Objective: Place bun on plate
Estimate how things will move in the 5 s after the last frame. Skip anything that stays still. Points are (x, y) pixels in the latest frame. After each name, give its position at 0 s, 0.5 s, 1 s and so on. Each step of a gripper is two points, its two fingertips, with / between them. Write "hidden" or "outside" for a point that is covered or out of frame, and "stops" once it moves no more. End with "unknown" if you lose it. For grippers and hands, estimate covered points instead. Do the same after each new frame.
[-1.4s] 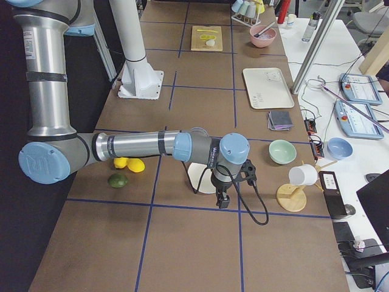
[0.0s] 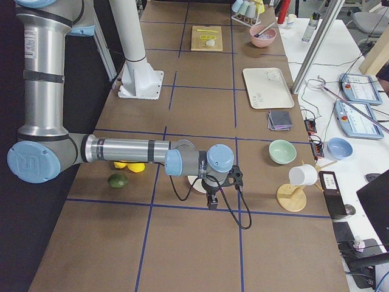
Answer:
round cream plate: (207, 176) (207, 175) (208, 174) (208, 172) (211, 151) (215, 130) (215, 106) (211, 88) stops
robot's left gripper: outside outside outside/(216, 0) outside/(216, 0) outside/(216, 0) outside outside/(215, 0) outside/(215, 0) outside/(214, 1) outside/(214, 2) (214, 10)/(212, 14)
robot's right gripper: (207, 184)/(210, 204) (212, 183)/(211, 202) (210, 183)/(209, 201) (208, 182)/(206, 198) (207, 188)/(206, 193) (212, 163)/(212, 164) (214, 114)/(214, 114) (206, 97)/(206, 97) (204, 96)/(204, 97) (205, 95)/(204, 95) (208, 90)/(205, 96)

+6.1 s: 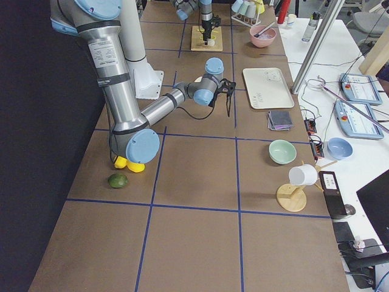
small white bun: (210, 43) (210, 43) (211, 43) (211, 43) (209, 52) (207, 64) (205, 77) (205, 81) (206, 85) stops
robot's left gripper: (208, 39)/(205, 44) (210, 41)/(206, 46) (211, 41)/(208, 46) (210, 43)/(209, 45) (213, 46)/(213, 47) (203, 59)/(203, 60) (203, 76)/(203, 78) (206, 83)/(206, 84) (205, 84)/(205, 86) (207, 82)/(207, 88) (208, 63)/(208, 71)
robot's right gripper: (218, 92)/(213, 105) (219, 93)/(213, 106) (219, 93)/(213, 106) (219, 94)/(213, 107) (218, 105)/(213, 119) (217, 126)/(214, 142) (214, 133)/(212, 150) stops

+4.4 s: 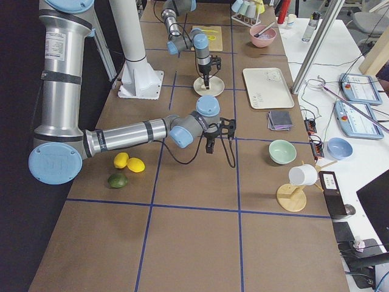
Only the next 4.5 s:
robot's left gripper: (206, 83)/(206, 88) (208, 69)/(208, 77) (210, 41)/(208, 48) (218, 20)/(214, 27) (225, 1)/(221, 7) outside/(219, 0) outside outside outside/(217, 0) outside
robot's right gripper: (214, 134)/(211, 150) (215, 134)/(212, 150) (217, 135)/(214, 152) (219, 146)/(217, 164) (218, 163)/(220, 183) (217, 178)/(220, 199) (218, 181)/(222, 202) (218, 186)/(221, 207) (217, 184)/(220, 206) (215, 178)/(219, 199)

